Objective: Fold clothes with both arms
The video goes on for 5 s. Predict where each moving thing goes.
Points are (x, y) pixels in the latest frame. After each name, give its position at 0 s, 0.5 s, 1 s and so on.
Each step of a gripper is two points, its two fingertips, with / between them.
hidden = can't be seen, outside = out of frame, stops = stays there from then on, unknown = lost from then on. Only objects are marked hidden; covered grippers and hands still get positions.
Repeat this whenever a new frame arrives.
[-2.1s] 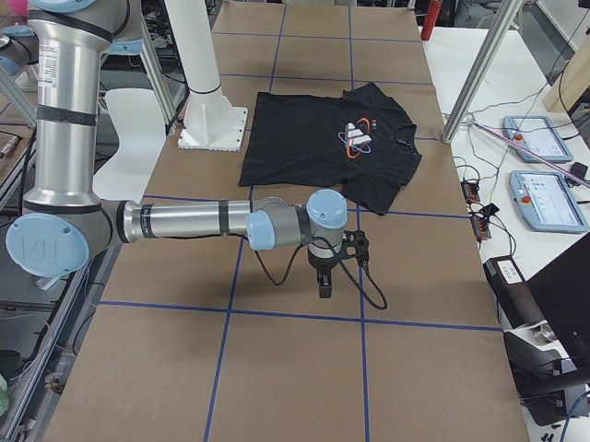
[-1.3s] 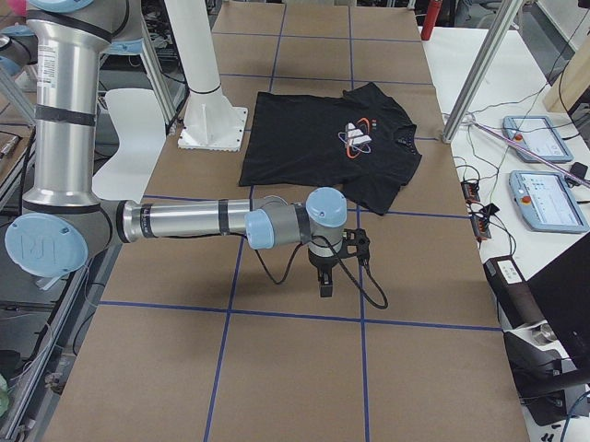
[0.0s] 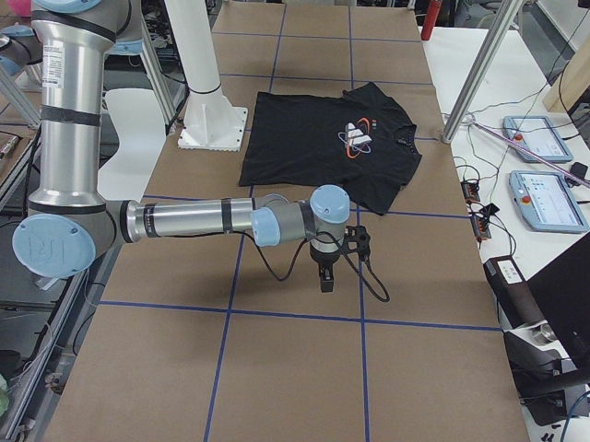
robot's right gripper: (322, 258)/(325, 287) (353, 234)/(352, 260) (375, 209)/(375, 231) (378, 204)/(381, 224) (380, 205)/(383, 221) (380, 206)/(383, 221) (381, 211)/(382, 218) (384, 212)/(384, 212) (379, 202)/(379, 202) (380, 168)/(380, 168) (378, 149)/(378, 149)

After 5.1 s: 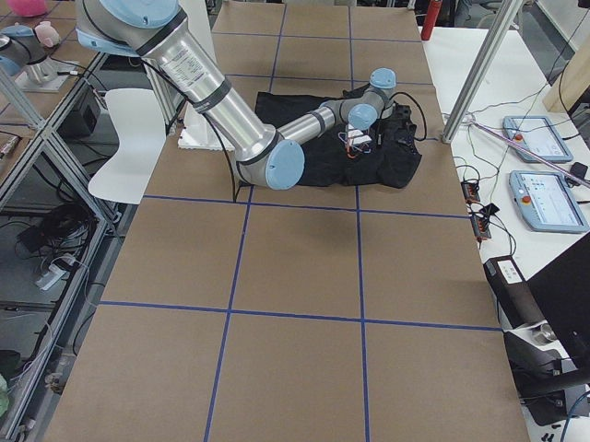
robot's left gripper: outside outside outside/(340, 0) (360, 12)/(355, 18) (374, 48)/(369, 54) (377, 69)/(372, 74) (372, 80)/(369, 83) (370, 83)/(369, 85) (370, 84)/(370, 84) (371, 82)/(371, 82) (370, 99)/(370, 99)
robot's right gripper: (378, 147)/(378, 147) (378, 148)/(378, 148) (377, 145)/(378, 149) (365, 126)/(365, 143) (345, 143)/(344, 161) (336, 151)/(334, 170) stops

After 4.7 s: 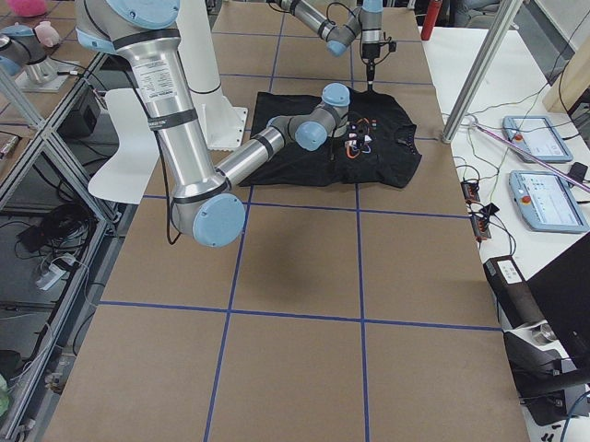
robot's left gripper: (369, 89)/(369, 89) (373, 102)/(373, 102) (376, 103)/(376, 104) (360, 89)/(361, 90) (348, 75)/(348, 75) stops
robot's right gripper: (333, 154)/(331, 173) (333, 154)/(331, 173) (333, 154)/(331, 173) (331, 148)/(323, 167) (306, 142)/(291, 158) (279, 156)/(262, 169) (260, 165)/(244, 177) (252, 172)/(237, 184) (249, 177)/(235, 188) (243, 183)/(240, 185) (242, 178)/(241, 178)

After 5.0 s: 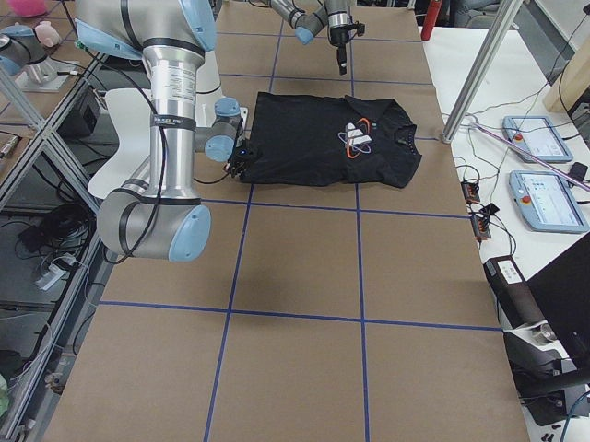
black printed T-shirt: (329, 141) (329, 141) (329, 141) (329, 141) (329, 141) (329, 141) (329, 141) (328, 141) (321, 139) stops
robot's left gripper: (343, 76)/(344, 75) (307, 74)/(310, 74) (277, 83)/(280, 88) (264, 87)/(266, 93) (260, 90)/(262, 96) (258, 92)/(260, 96) (257, 93)/(258, 97) (257, 94)/(257, 95) (255, 83)/(255, 83) (250, 70)/(250, 70) (258, 58)/(258, 58)
robot's right gripper: (242, 178)/(241, 178) (241, 175)/(240, 175) (241, 174)/(240, 174) (241, 173)/(241, 174) (241, 172)/(240, 172) (241, 173)/(240, 173) (240, 173)/(240, 173) (240, 173)/(240, 174) (240, 171)/(239, 171) (229, 163)/(229, 164) (234, 154)/(233, 154)

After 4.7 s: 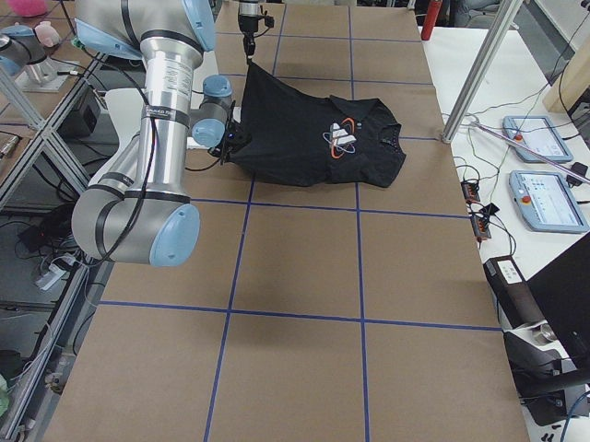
black printed T-shirt: (312, 136) (324, 138) (337, 139) (345, 140) (349, 139) (353, 138) stops
robot's left gripper: (249, 64)/(249, 64) (272, 57)/(272, 57) (311, 57)/(311, 57) (335, 62)/(335, 62) (352, 69)/(352, 69) (364, 77)/(364, 77) (373, 84)/(373, 85) (374, 84)/(377, 86) (376, 77)/(380, 79) (372, 71)/(376, 72) (371, 69)/(375, 71)
robot's right gripper: (227, 159)/(226, 159) (247, 150)/(247, 150) (286, 142)/(286, 142) (318, 154)/(318, 154) (347, 161)/(347, 161) (365, 173)/(365, 174) (372, 177)/(371, 177) (379, 173)/(376, 176) (381, 150)/(365, 161) (336, 153)/(320, 166) (325, 160)/(309, 171)

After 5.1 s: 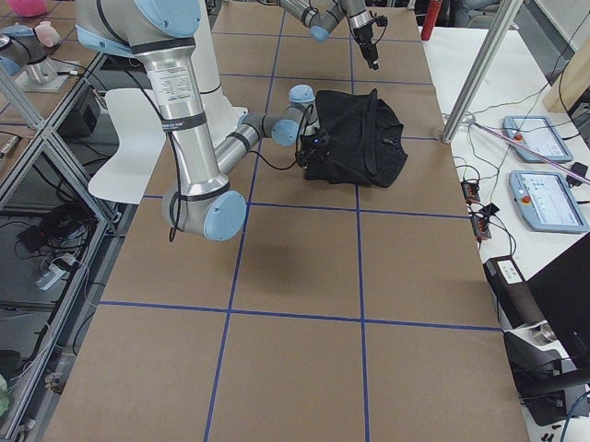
black printed T-shirt: (356, 139) (356, 139) (356, 139) (356, 139) (352, 141) (342, 144) (318, 151) (293, 157) stops
robot's left gripper: (371, 69)/(375, 71) (371, 69)/(375, 70) (371, 69)/(375, 71) (371, 69)/(375, 70) (370, 69)/(375, 70) (370, 68)/(374, 69) (360, 64)/(364, 65) (348, 68)/(352, 69) (321, 85)/(326, 88) (303, 96)/(306, 100) (295, 99)/(299, 104)
robot's right gripper: (325, 160)/(308, 171) (321, 166)/(308, 174) (317, 172)/(307, 177) (313, 172)/(311, 173) (310, 170)/(310, 170) (291, 165)/(291, 165) (242, 158)/(242, 158) (213, 155)/(211, 156) (250, 138)/(232, 144) (286, 119)/(266, 129) (310, 117)/(290, 127)

